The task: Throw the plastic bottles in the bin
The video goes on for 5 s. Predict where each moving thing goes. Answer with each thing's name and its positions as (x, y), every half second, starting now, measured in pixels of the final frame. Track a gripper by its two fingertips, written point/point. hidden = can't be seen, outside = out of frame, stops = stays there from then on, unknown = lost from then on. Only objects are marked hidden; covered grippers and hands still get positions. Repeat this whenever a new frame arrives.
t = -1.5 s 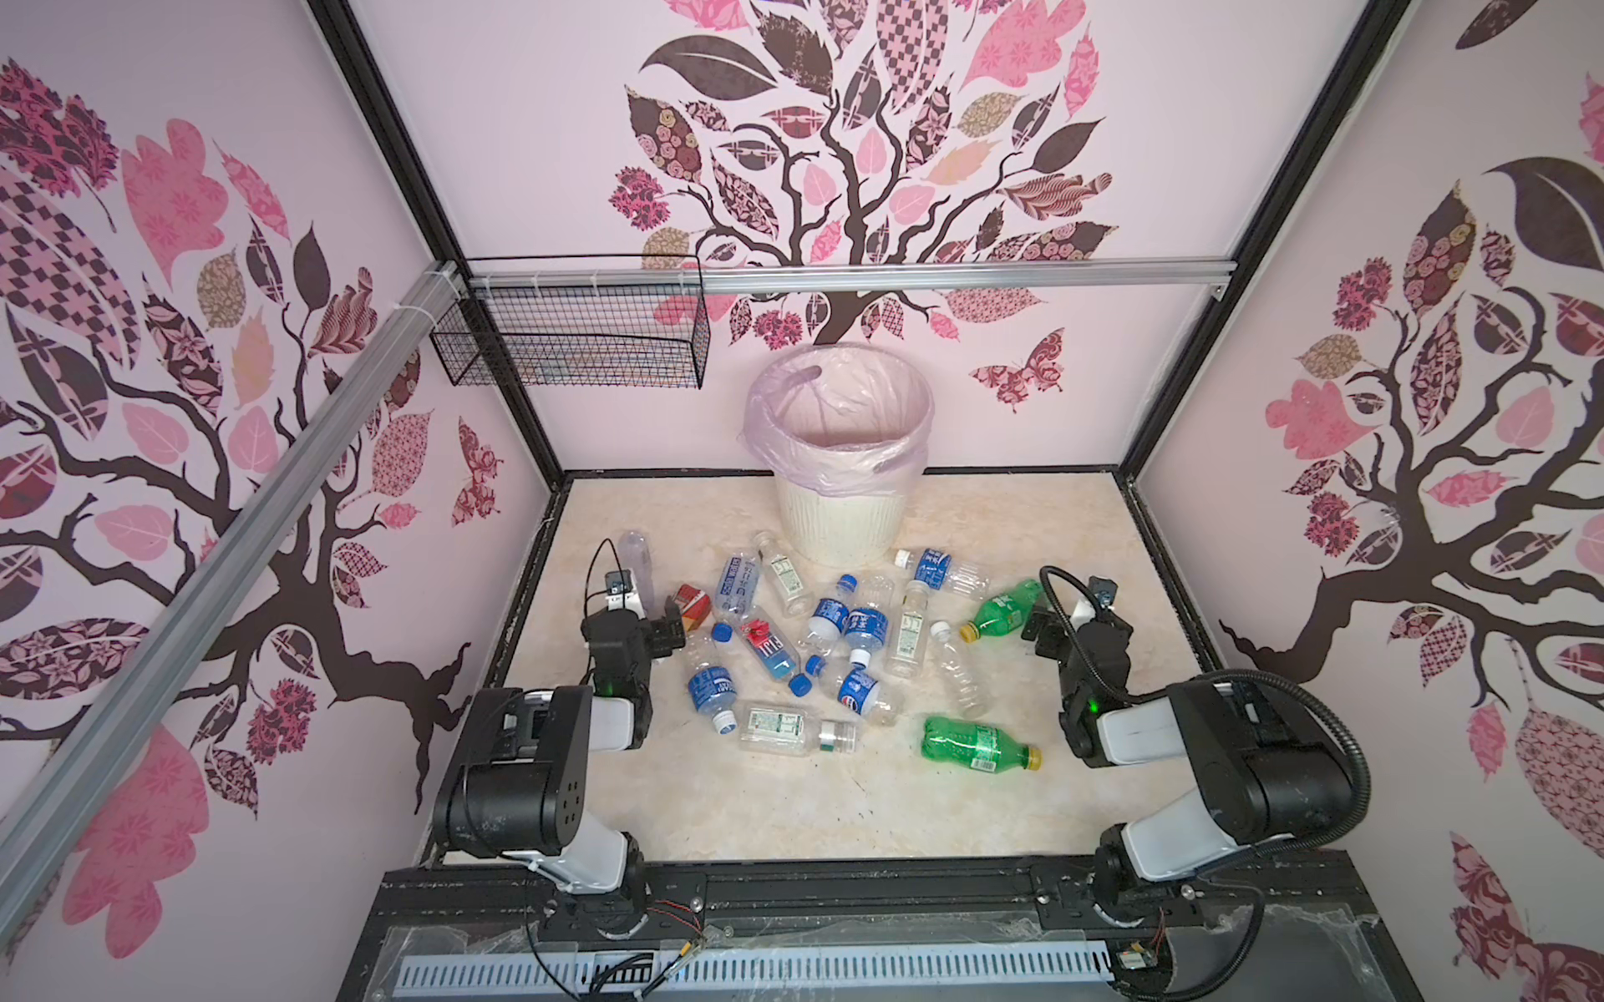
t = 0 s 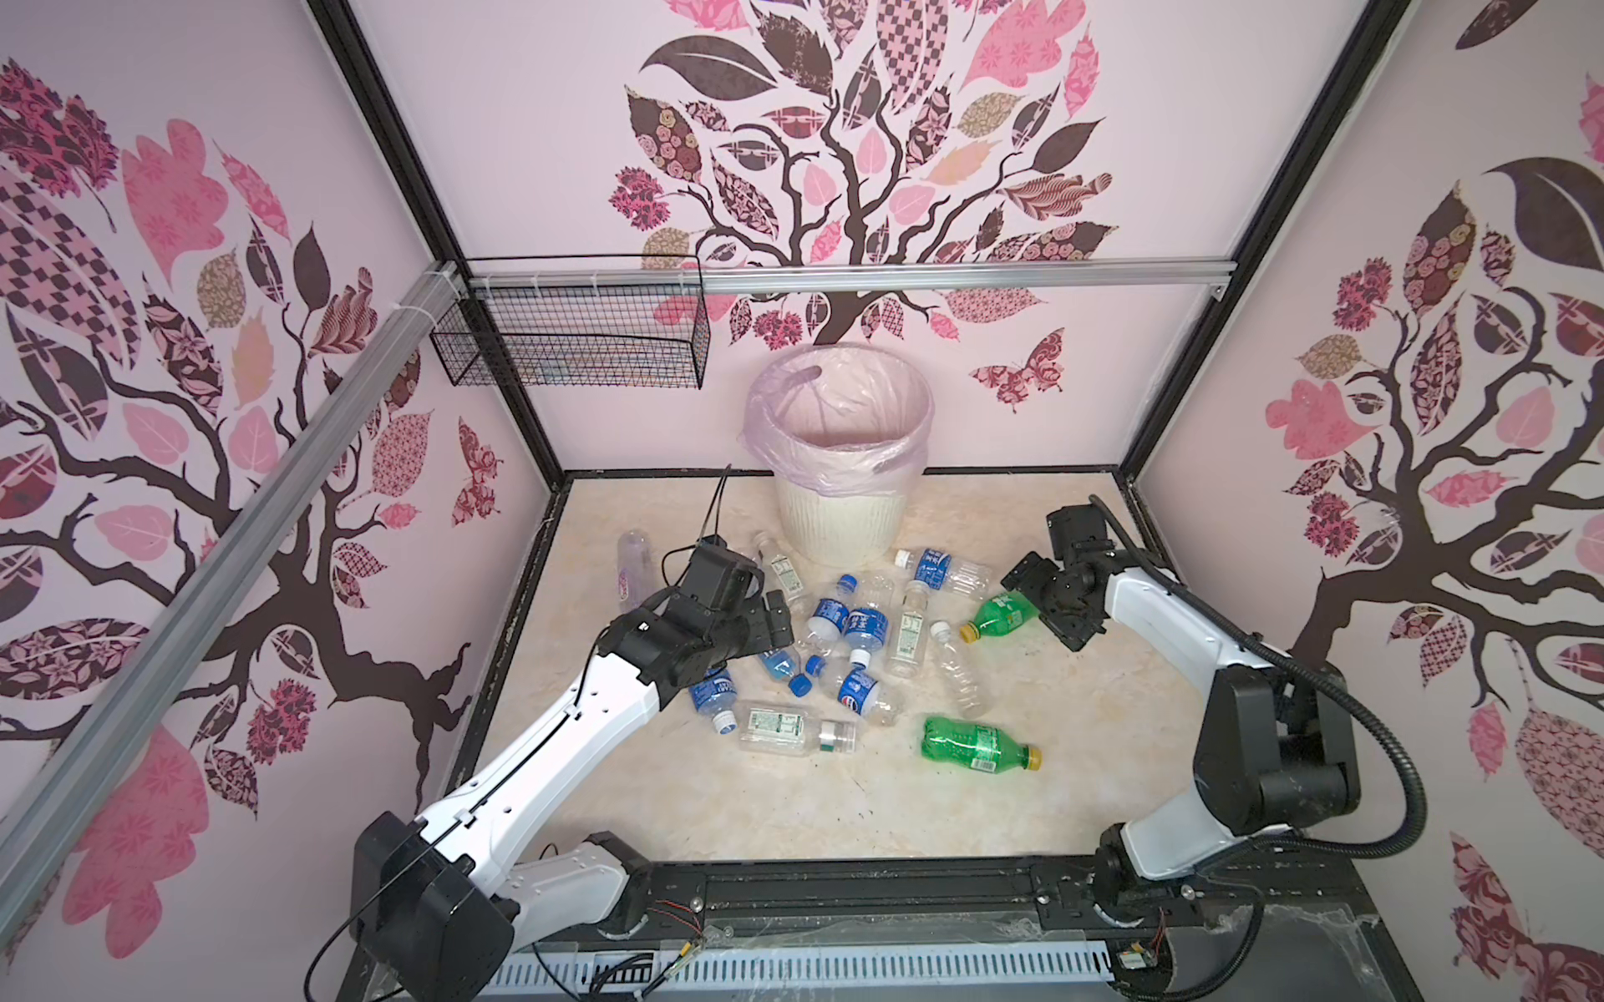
green soda bottle: (1005, 609) (1005, 609) (1005, 609) (1006, 610) (1010, 613) (1012, 596) (978, 556) (924, 544) (901, 548) (895, 546) (883, 520)
robot's left gripper: (725, 629)/(788, 615) (730, 609)/(794, 601) (709, 595)/(776, 602) (689, 585)/(759, 594) (691, 584)/(762, 591) (728, 575)/(796, 575) (802, 586)/(865, 583) (834, 586)/(892, 580) (870, 597)/(911, 593) (886, 593)/(904, 590) (867, 587)/(887, 586)
robot's right gripper: (1010, 588)/(1056, 631) (995, 586)/(1043, 623) (999, 587)/(1045, 621) (999, 586)/(1036, 612) (1004, 590)/(1032, 610) (1015, 570)/(1042, 590) (958, 523)/(985, 542) (906, 511)/(933, 527) (891, 518)/(917, 535) (887, 512)/(912, 529) (880, 502)/(928, 531)

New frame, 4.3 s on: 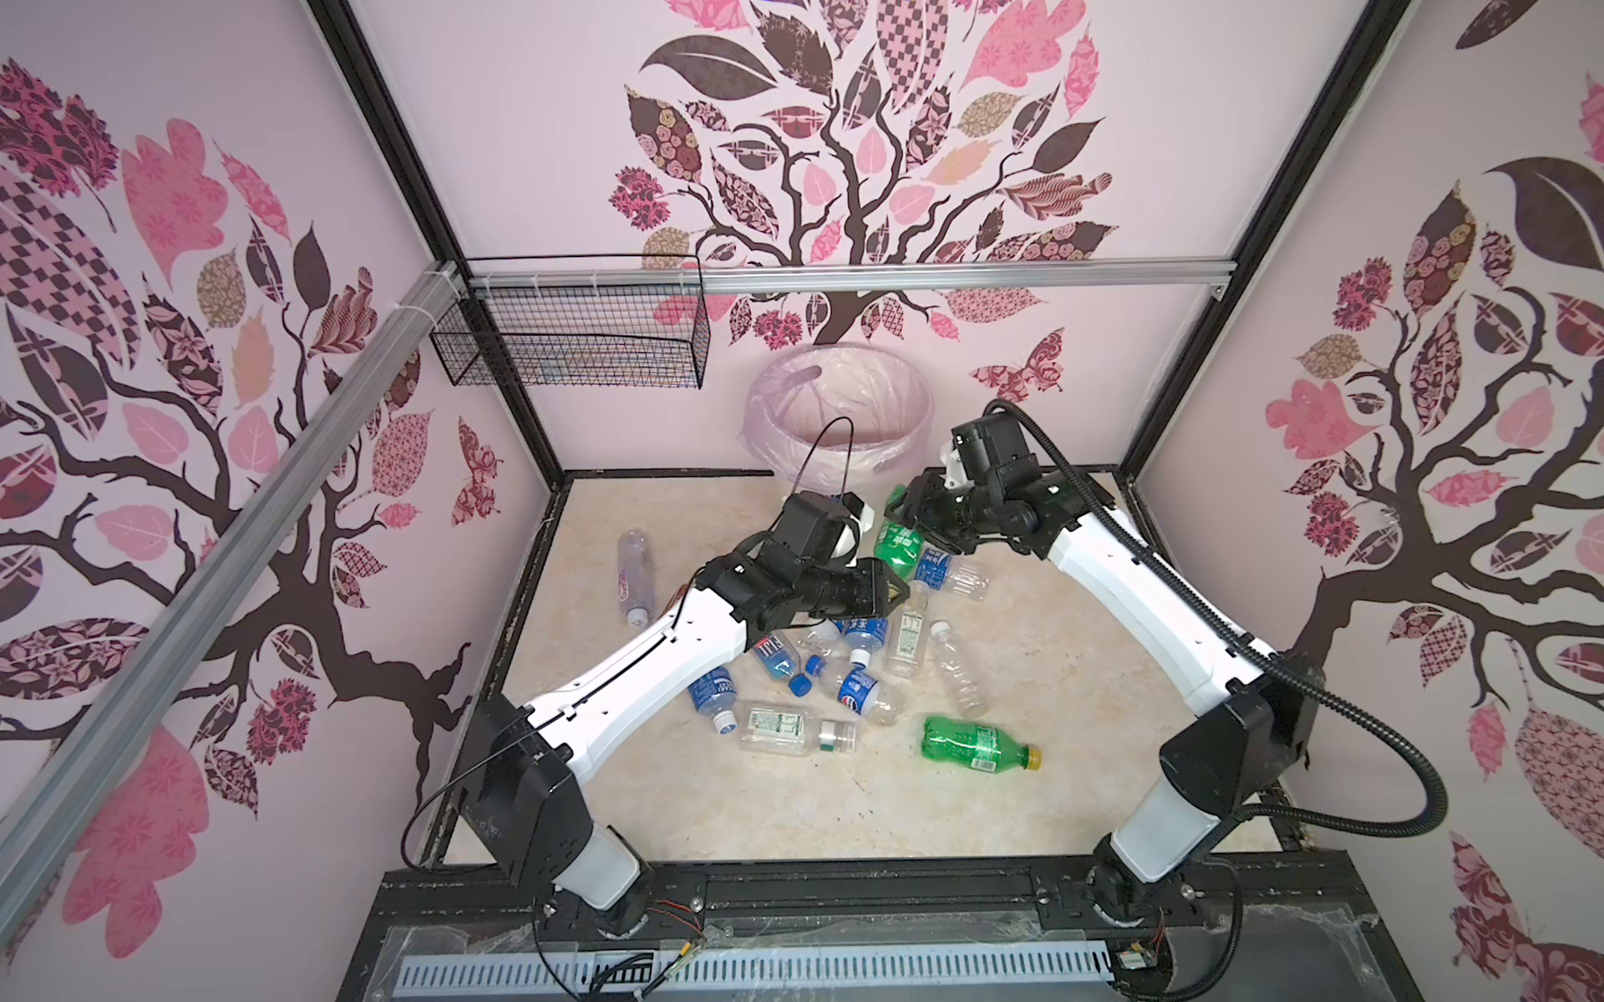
green soda bottle: (897, 546) (892, 546) (870, 481) (820, 338) hidden hidden hidden hidden hidden hidden hidden
robot's left gripper: (884, 595)/(907, 592) (880, 591)/(899, 589) (853, 540)/(874, 540) (813, 408)/(836, 405) (808, 414)/(872, 404) (787, 425)/(860, 425) (631, 519)/(701, 501) (592, 592)/(643, 554) (610, 596)/(657, 567) (617, 601)/(656, 580) (620, 599)/(648, 585)
robot's right gripper: (888, 512)/(914, 529) (881, 508)/(916, 530) (896, 468)/(950, 498) (911, 471)/(967, 501) (920, 500)/(975, 529) (922, 525)/(976, 553) (907, 526)/(963, 549) (848, 549)/(908, 559) (844, 568)/(904, 573) (832, 567)/(891, 572) (814, 543)/(870, 549)

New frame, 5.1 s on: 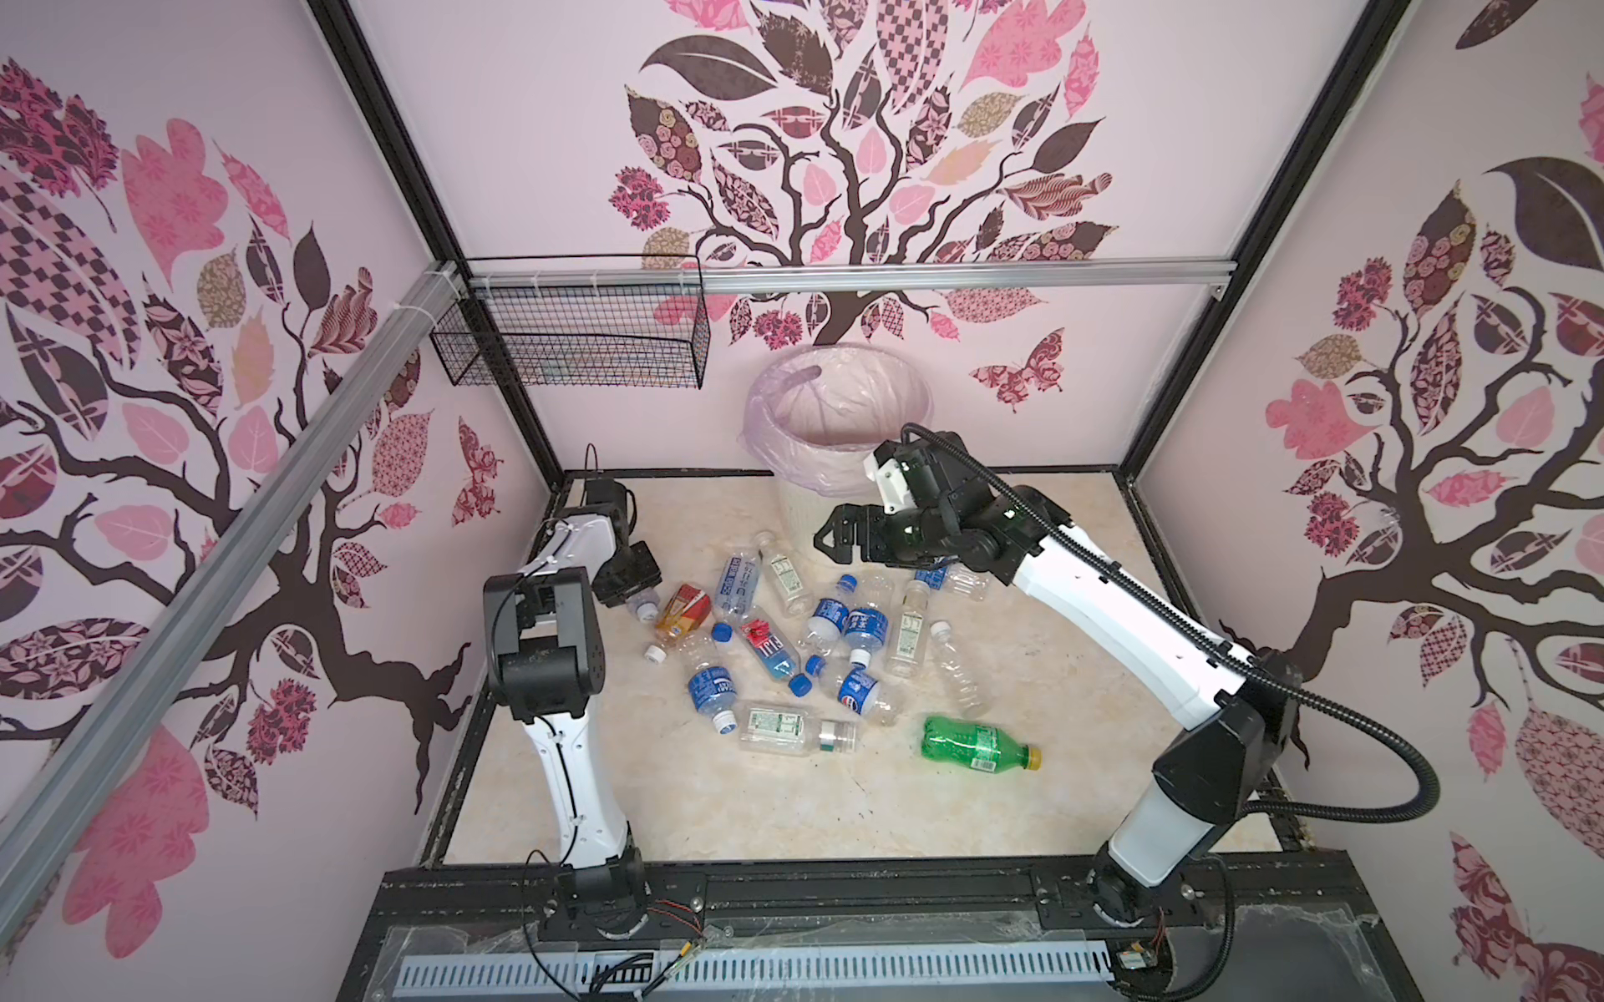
purple-tinted clear bottle: (631, 579) (631, 574) (674, 555) (767, 544) (832, 551) (839, 549) (851, 535) (886, 452) (947, 303) hidden hidden
robot's left gripper: (623, 598)/(649, 584) (630, 590)/(652, 576) (677, 573)/(700, 559) (762, 578)/(787, 570) (821, 582)/(848, 578) (829, 571)/(856, 569) (828, 565)/(863, 563) (804, 545)/(869, 536) (800, 466)/(867, 446) (767, 443)/(831, 414) (757, 446)/(820, 416)
robot's right gripper: (814, 543)/(869, 549) (816, 538)/(873, 544) (815, 516)/(872, 523) (838, 500)/(891, 520) (836, 494)/(882, 514) (820, 505)/(854, 520) (828, 495)/(850, 504) (875, 404)/(902, 411) (921, 289)/(953, 292) (1003, 113)/(1054, 111) (825, 311)/(892, 309)

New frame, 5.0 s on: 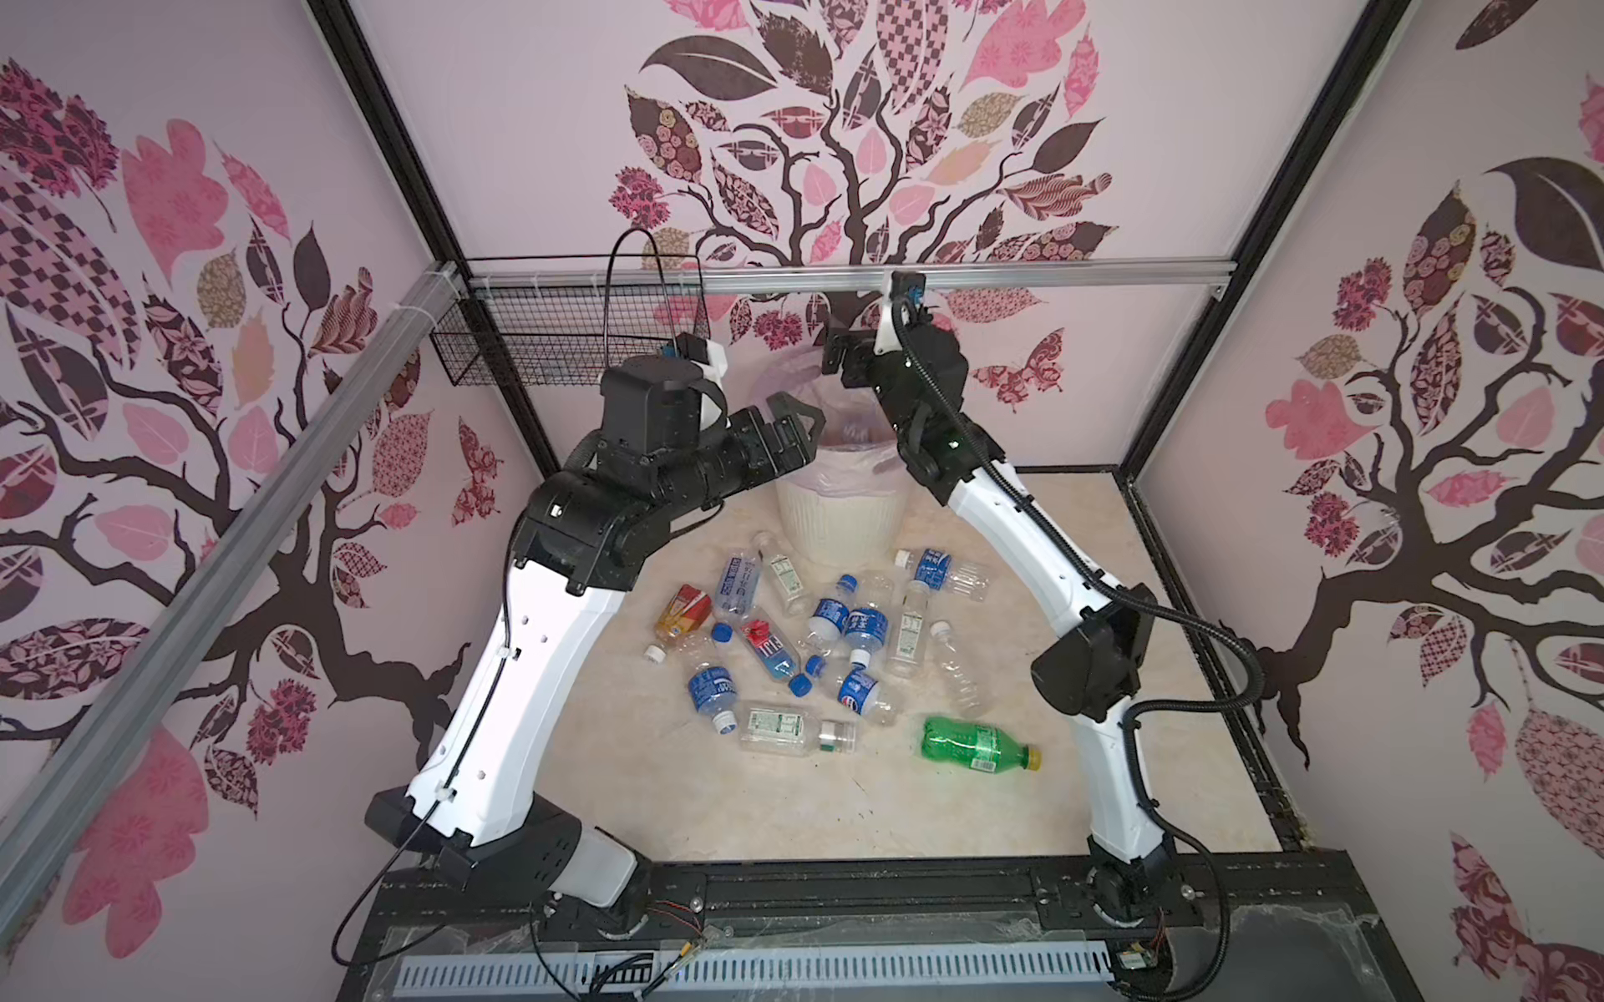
clear unlabelled bottle: (955, 666) (955, 666) (955, 666) (955, 666) (955, 666) (955, 666) (955, 666) (957, 661) (964, 640) (956, 560) (939, 531)
robot's left gripper: (757, 446)/(820, 416) (753, 454)/(815, 425) (752, 458)/(814, 428) (686, 533)/(744, 492) (735, 602)/(787, 563) (796, 629)/(851, 595) (829, 639)/(885, 608) (832, 635)/(889, 603) (841, 607)/(899, 574) (840, 541)/(892, 500) (869, 499)/(914, 461)
robot's right gripper: (825, 311)/(892, 309) (831, 299)/(898, 302) (831, 304)/(897, 308) (845, 342)/(915, 343) (892, 508)/(960, 506) (947, 638)/(1011, 641) (940, 677)/(997, 679) (945, 696)/(982, 695) (955, 683)/(984, 682) (944, 592)/(971, 592) (911, 570)/(937, 565)

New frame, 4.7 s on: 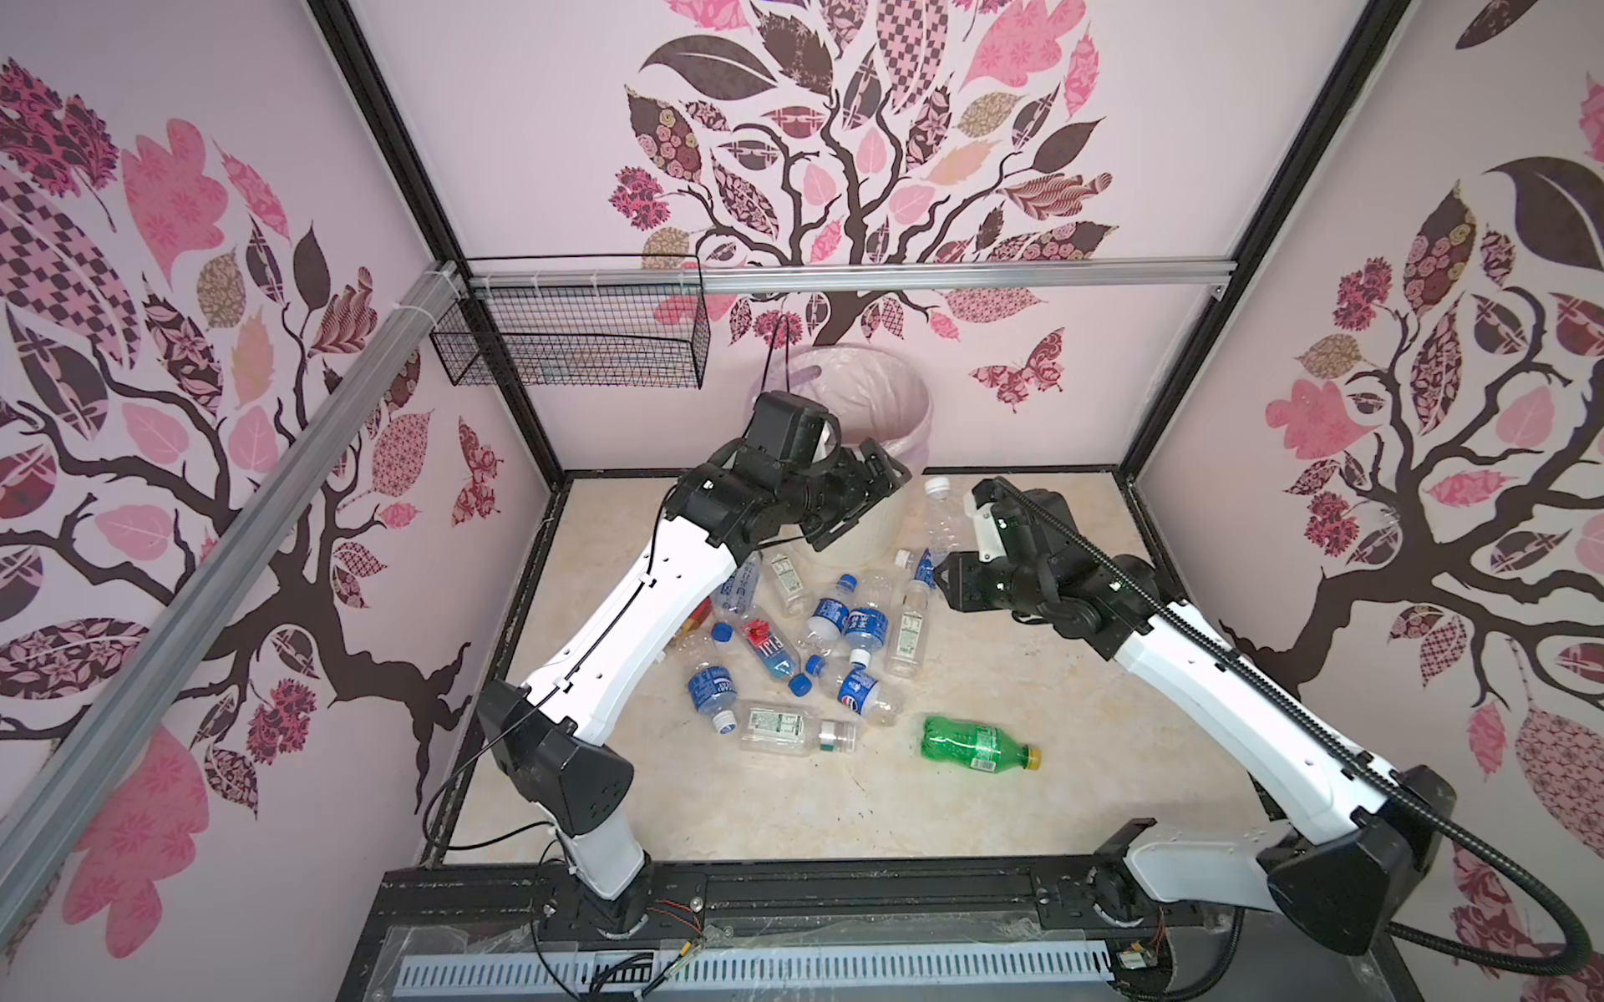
clear unlabelled bottle: (950, 536) (932, 527) (914, 521) (892, 508) (857, 436) (811, 311) (779, 220) hidden hidden hidden hidden
robot's left gripper: (856, 516)/(906, 474) (869, 495)/(911, 460) (874, 477)/(906, 461) (875, 472)/(896, 465) (816, 408)/(838, 401) (778, 239)/(807, 234) (757, 197)/(787, 191) (796, 347)/(853, 340) (783, 333)/(851, 321) (708, 337)/(784, 321) (619, 524)/(688, 499)
robot's right gripper: (932, 576)/(960, 574) (906, 564)/(931, 560) (896, 567)/(920, 561) (883, 568)/(921, 557) (873, 524)/(934, 512) (859, 459)/(923, 450) (859, 468)/(924, 458) (866, 483)/(932, 470) (869, 489)/(936, 475) (871, 496)/(937, 486) (840, 564)/(903, 548)

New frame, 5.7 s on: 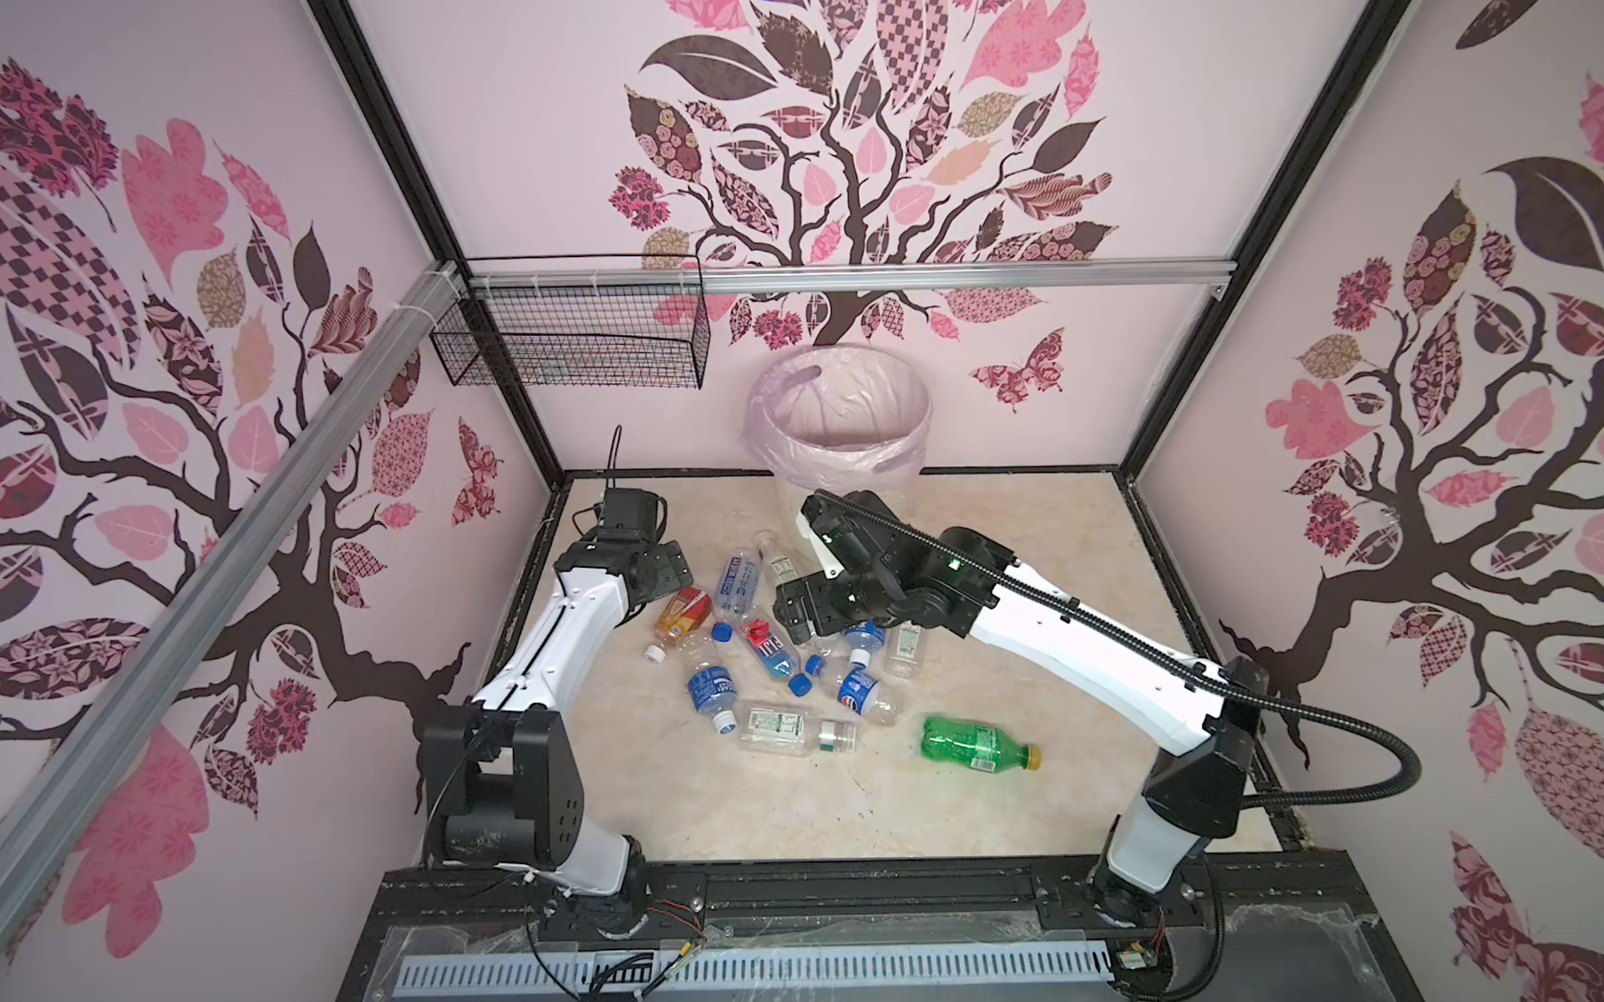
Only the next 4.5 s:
red and yellow label bottle: (679, 616) (679, 616) (679, 621) (668, 619) (654, 616) (652, 601) (687, 575) (744, 575) (805, 597) (819, 601)
robot's left gripper: (613, 596)/(672, 571) (636, 617)/(691, 596) (646, 625)/(695, 610) (644, 632)/(685, 620) (633, 632)/(667, 620) (632, 615)/(662, 602) (664, 581)/(693, 568) (737, 584)/(766, 577) (793, 611)/(822, 610) (805, 613)/(834, 612)
robot's right gripper: (777, 612)/(840, 589) (755, 612)/(818, 594) (746, 615)/(807, 594) (749, 621)/(810, 601) (759, 604)/(820, 588) (761, 592)/(822, 580) (786, 571)/(849, 565) (823, 547)/(882, 556) (823, 552)/(875, 569) (814, 553)/(858, 571)

